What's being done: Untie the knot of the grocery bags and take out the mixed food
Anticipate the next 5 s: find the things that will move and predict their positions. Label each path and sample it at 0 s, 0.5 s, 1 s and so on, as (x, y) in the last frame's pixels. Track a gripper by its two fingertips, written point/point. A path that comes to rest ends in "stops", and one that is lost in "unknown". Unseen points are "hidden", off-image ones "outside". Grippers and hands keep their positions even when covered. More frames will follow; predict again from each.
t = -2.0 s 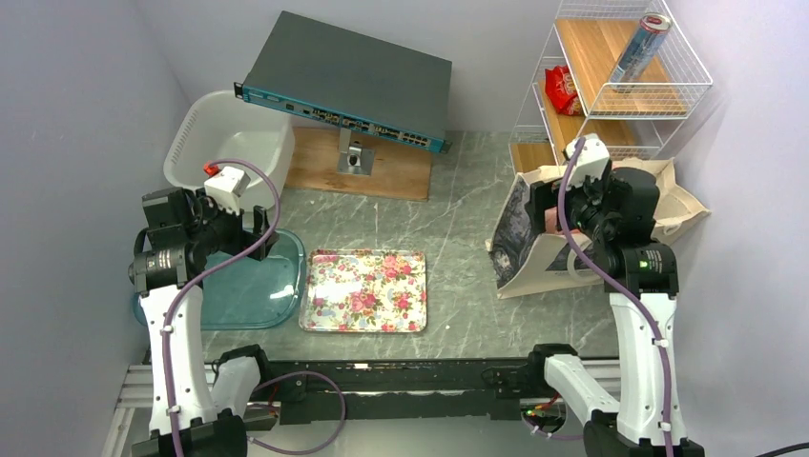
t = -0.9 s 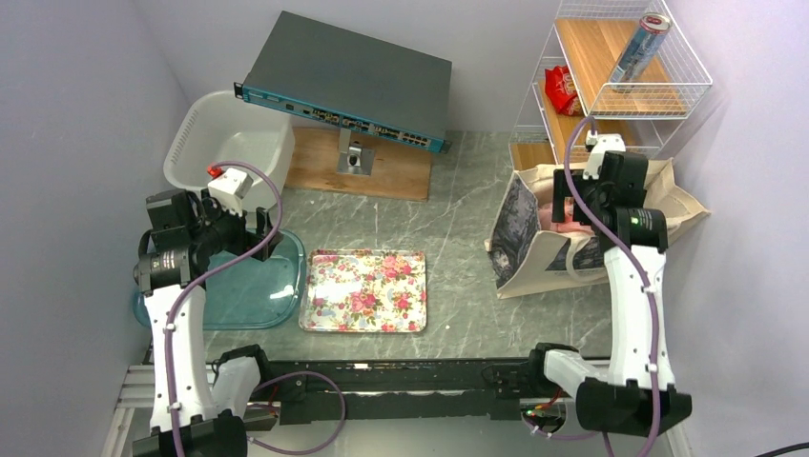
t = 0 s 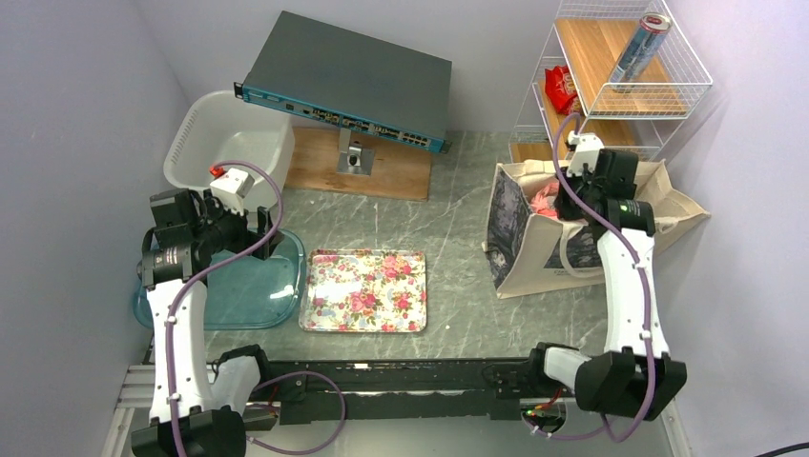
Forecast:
pink plastic grocery bag: (562, 212) (565, 210) (564, 212) (563, 215) (565, 215) (572, 189) (585, 133) (558, 109) (436, 141) (433, 229) (471, 253)
robot's left gripper: (249, 222)/(282, 235) (248, 221)/(282, 233) (248, 220)/(282, 233) (249, 223)/(283, 236) (249, 223)/(283, 236) (250, 223)/(283, 236) (250, 223)/(283, 236) (254, 224)/(286, 236) (253, 226)/(286, 237) (256, 231)/(287, 245) (296, 261)/(313, 291)
robot's right gripper: (556, 203)/(556, 203) (599, 158)/(599, 158) (551, 196)/(593, 185) (545, 223)/(581, 208) (579, 213)/(579, 213) (606, 173)/(606, 173) (643, 107)/(643, 107) (608, 62)/(608, 62) (466, 102)/(466, 102) (446, 203)/(446, 203) (521, 218)/(521, 218)

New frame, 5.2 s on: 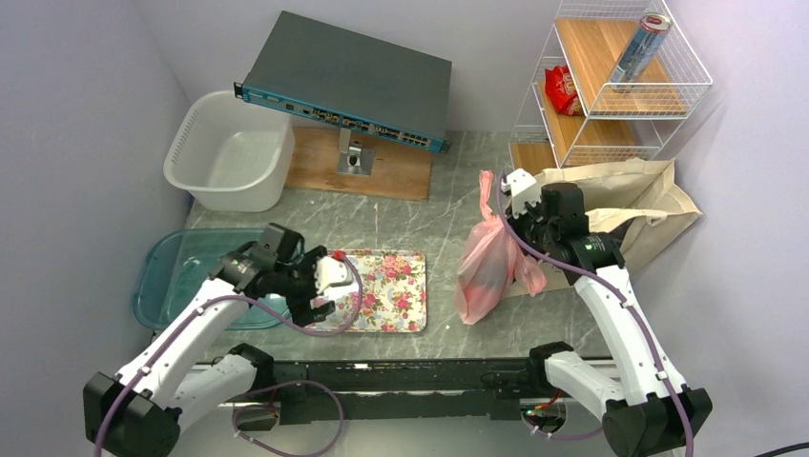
pink plastic grocery bag: (490, 263) (477, 286) (466, 290) (456, 291) (447, 293) (445, 294) (446, 294) (445, 291) (444, 289) (443, 287) (445, 281)
robot's left gripper: (319, 282)/(325, 318) (350, 260)/(354, 299) (431, 226)/(431, 258) (439, 319)/(434, 331) (394, 250)/(393, 292) (360, 275)/(359, 319) (363, 281)/(359, 324) (364, 283)/(361, 325) (384, 288)/(380, 320) (398, 264)/(402, 303) (410, 295)/(410, 295)
robot's right gripper: (516, 233)/(516, 233) (490, 278)/(500, 260) (488, 261)/(501, 241) (476, 277)/(485, 259) (470, 278)/(480, 244) (443, 264)/(442, 243) (431, 316)/(422, 292) (426, 302)/(425, 300) (440, 263)/(440, 263) (449, 269)/(449, 269) (452, 263)/(452, 263)

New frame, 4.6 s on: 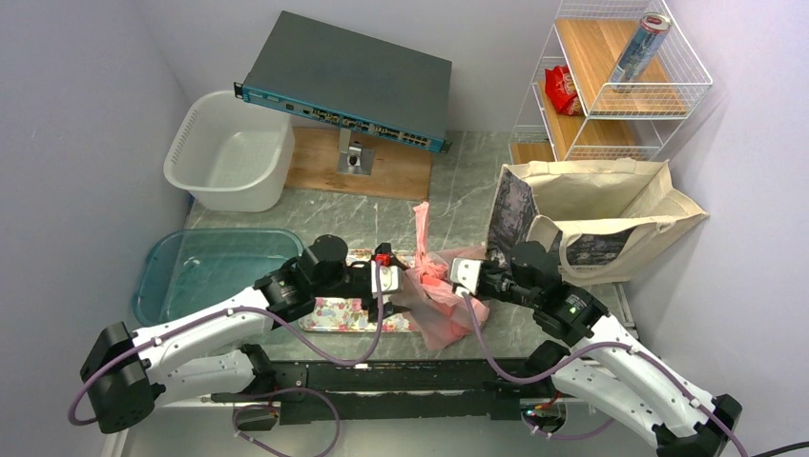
pink plastic grocery bag: (445, 289) (445, 277) (463, 271) (466, 286) (470, 299) (475, 299) (478, 300) (479, 300) (477, 298) (473, 295) (473, 290)
robot's left gripper: (408, 271)/(410, 307) (407, 296)/(407, 296) (388, 321)/(388, 321) (404, 276)/(402, 305) (434, 303)/(426, 330) (458, 299)/(451, 320) (456, 313)/(453, 319) (459, 310)/(450, 337) (459, 312)/(459, 312) (440, 319)/(440, 319) (432, 316)/(432, 316)
robot's right gripper: (449, 269)/(449, 269) (455, 260)/(455, 260) (493, 231)/(493, 231) (477, 267)/(477, 267) (479, 287)/(479, 287) (480, 289)/(480, 289) (481, 290)/(481, 290) (482, 290)/(482, 290) (483, 287)/(483, 287) (479, 284)/(479, 284) (485, 273)/(485, 273)

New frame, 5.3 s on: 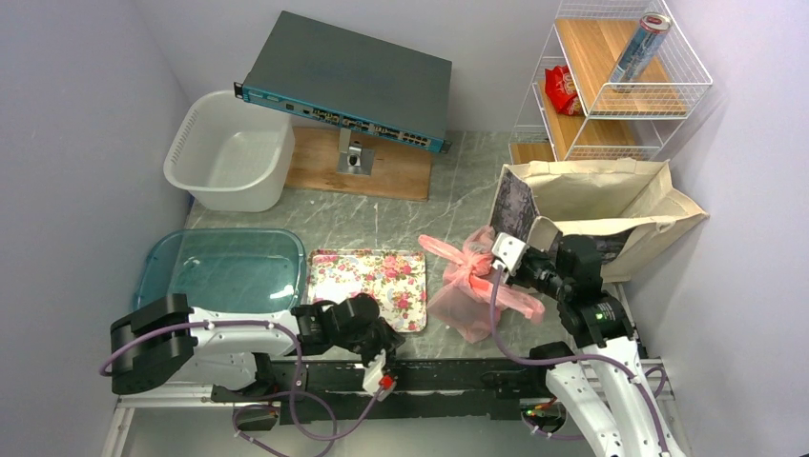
pink plastic grocery bag: (473, 287) (482, 295) (483, 295) (485, 296) (486, 299) (475, 296) (467, 298) stops
robot's left gripper: (404, 341)/(404, 341) (440, 279)/(434, 307) (452, 306)/(447, 324) (471, 297)/(462, 329) (462, 325)/(462, 325) (442, 317)/(442, 317) (437, 319)/(437, 319) (430, 335)/(430, 335) (436, 328)/(436, 328) stops
robot's right gripper: (498, 251)/(498, 251) (492, 287)/(492, 287) (492, 288)/(492, 288) (493, 288)/(493, 288) (490, 284)/(490, 284) (486, 272)/(486, 272) (496, 273)/(500, 267) (490, 283)/(503, 248) (470, 290)/(474, 257) (454, 319)/(450, 294) (451, 289)/(451, 288)

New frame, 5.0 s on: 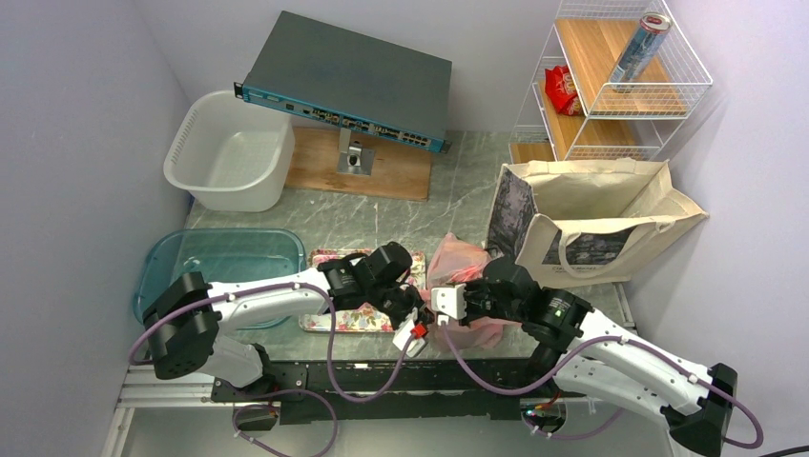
pink plastic grocery bag: (465, 295) (464, 288) (464, 292) (460, 296) (456, 300) (453, 300) (452, 296) (457, 288) (449, 285) (450, 293) (452, 301)
robot's left gripper: (436, 322)/(436, 322) (437, 312)/(437, 312) (433, 318)/(433, 318) (423, 333)/(423, 333) (422, 335)/(422, 335) (422, 335)/(422, 335) (426, 328)/(426, 328) (433, 317)/(433, 317) (439, 264)/(439, 264) (429, 314)/(429, 314) (444, 297)/(444, 297)
robot's right gripper: (451, 290)/(451, 287) (461, 271)/(461, 271) (468, 270)/(470, 267) (459, 295)/(461, 262) (441, 307)/(438, 283) (437, 308)/(434, 291) (435, 282)/(435, 282) (449, 267)/(449, 267) (477, 255)/(477, 255) (467, 310)/(475, 268) (467, 310)/(462, 265)

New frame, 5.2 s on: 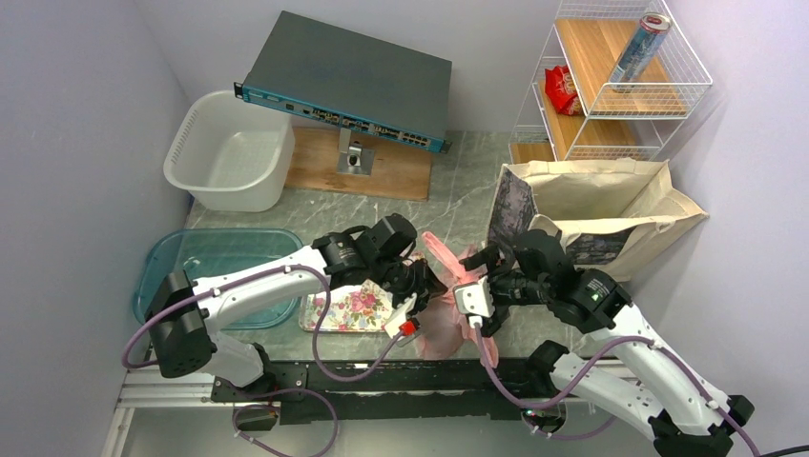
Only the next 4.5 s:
robot's left gripper: (446, 293)/(446, 293) (444, 281)/(444, 281) (443, 249)/(432, 271) (457, 264)/(452, 291) (462, 288)/(462, 291) (448, 281)/(448, 281) (430, 283)/(426, 293) (467, 277)/(459, 298) (464, 288)/(464, 288) (439, 303)/(439, 303)
robot's right gripper: (469, 305)/(459, 264) (472, 283)/(472, 282) (473, 282)/(473, 282) (468, 289)/(468, 289) (468, 290)/(468, 289) (471, 281)/(471, 281) (487, 284)/(487, 284) (473, 288)/(473, 288) stops

